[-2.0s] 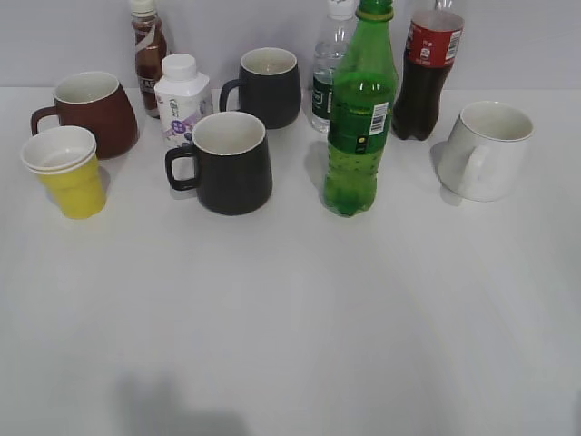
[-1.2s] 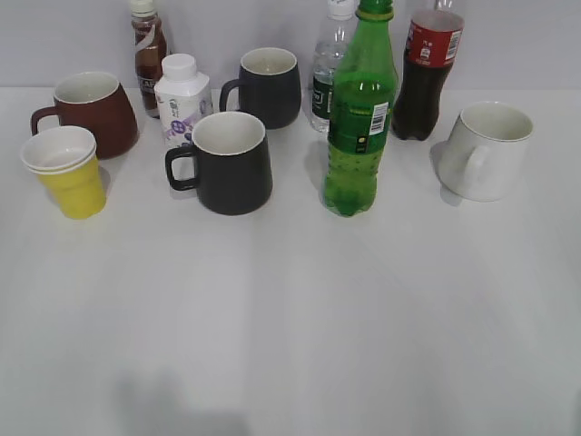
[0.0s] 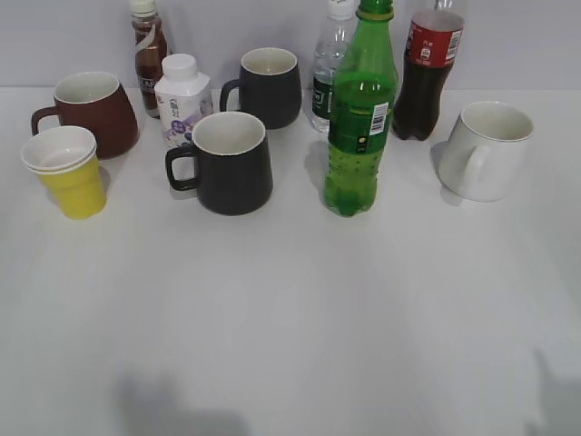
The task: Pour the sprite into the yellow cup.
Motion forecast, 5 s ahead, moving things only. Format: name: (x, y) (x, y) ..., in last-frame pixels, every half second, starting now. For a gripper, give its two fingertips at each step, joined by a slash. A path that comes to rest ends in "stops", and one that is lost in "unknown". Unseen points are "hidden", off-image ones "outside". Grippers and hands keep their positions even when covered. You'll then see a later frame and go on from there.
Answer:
yellow paper cup: (67, 171) (67, 171) (67, 171) (67, 171) (67, 171) (68, 167) (69, 161) (86, 173) (126, 208) (171, 236) (225, 213)
green Sprite bottle: (360, 111) (360, 111) (360, 111) (360, 111) (360, 111) (360, 111) (360, 111) (359, 110) (358, 109) (357, 107) (347, 87)
robot's left gripper: outside outside outside outside outside/(53, 200) (50, 162)/(105, 170) (77, 164)/(110, 169) (75, 171)/(108, 180) (147, 215)/(168, 235) (201, 237)/(218, 265) (251, 212)/(269, 241)
robot's right gripper: outside outside (537, 157)/outside (456, 163)/(507, 149) (449, 158)/(500, 149) (448, 157)/(499, 146) (440, 131)/(491, 115) (373, 153)/(421, 135) (328, 151)/(369, 134) (318, 145)/(347, 132) (318, 127)/(345, 100)

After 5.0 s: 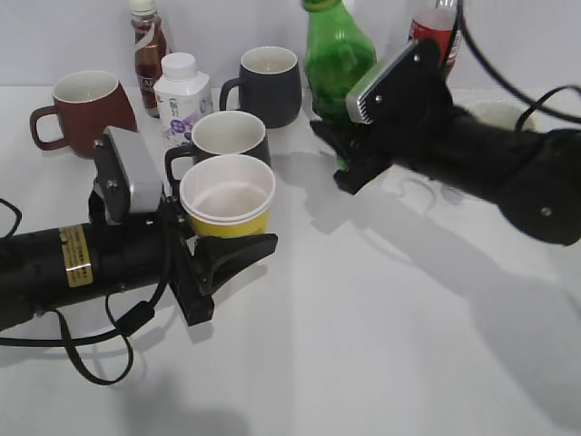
yellow paper cup: (230, 211) (232, 220) (243, 233) (254, 228) (243, 239) (241, 234) (244, 242) (249, 254) stops
green Sprite bottle: (346, 85) (336, 88) (332, 116) (330, 125) (330, 130) (326, 136) (324, 140) stops
robot's left gripper: (251, 212)/(269, 241) (252, 223)/(270, 251) (260, 239)/(277, 267) (272, 231)/(288, 262) (258, 243)/(274, 276) (254, 243)/(271, 274) (262, 249)/(277, 281) (268, 260)/(282, 293) stops
robot's right gripper: (320, 123)/(347, 94) (335, 116)/(349, 74) (336, 130)/(342, 87) (338, 131)/(340, 89) (339, 131)/(339, 89) (340, 131)/(338, 90) (341, 130)/(337, 89) stops

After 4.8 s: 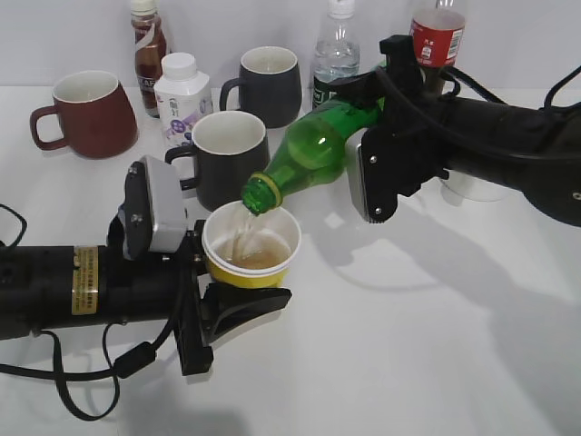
yellow paper cup: (251, 257) (251, 257) (245, 248) (230, 225) (215, 202) (181, 174) (119, 145) (97, 146) (105, 162) (111, 168) (113, 170)
green Sprite bottle: (323, 142) (323, 142) (326, 131) (332, 106) (338, 80) (352, 54) (369, 57) (371, 75) (370, 80) (366, 88) (358, 103)
robot's left gripper: (270, 259)/(283, 295) (270, 259)/(283, 295) (270, 259)/(283, 295) (270, 259)/(283, 295) (263, 231)/(279, 263) (205, 173)/(224, 198) (130, 147)/(155, 162) (103, 154)/(130, 162) (123, 170)/(149, 180) (113, 171)/(153, 186) (103, 201)/(144, 217)
robot's right gripper: (342, 127)/(337, 87) (342, 126)/(337, 86) (342, 126)/(337, 86) (342, 126)/(337, 85) (335, 127)/(345, 84) (326, 88)/(355, 55) (335, 89)/(367, 71) (334, 112)/(365, 97) (333, 109)/(365, 95) (328, 124)/(359, 110) (319, 139)/(352, 123)

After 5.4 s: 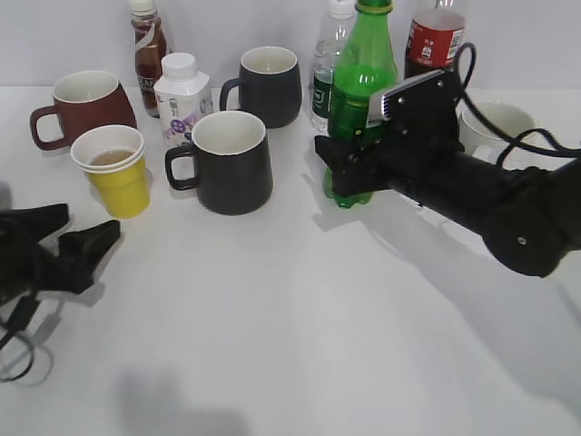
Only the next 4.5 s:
robot's left gripper: (68, 216)/(113, 228) (28, 245)/(75, 244) outside/(44, 258) outside outside stops
robot's right gripper: (323, 145)/(362, 127) (347, 179)/(389, 166) (401, 205)/(450, 196) (501, 230)/(563, 215) outside outside stops

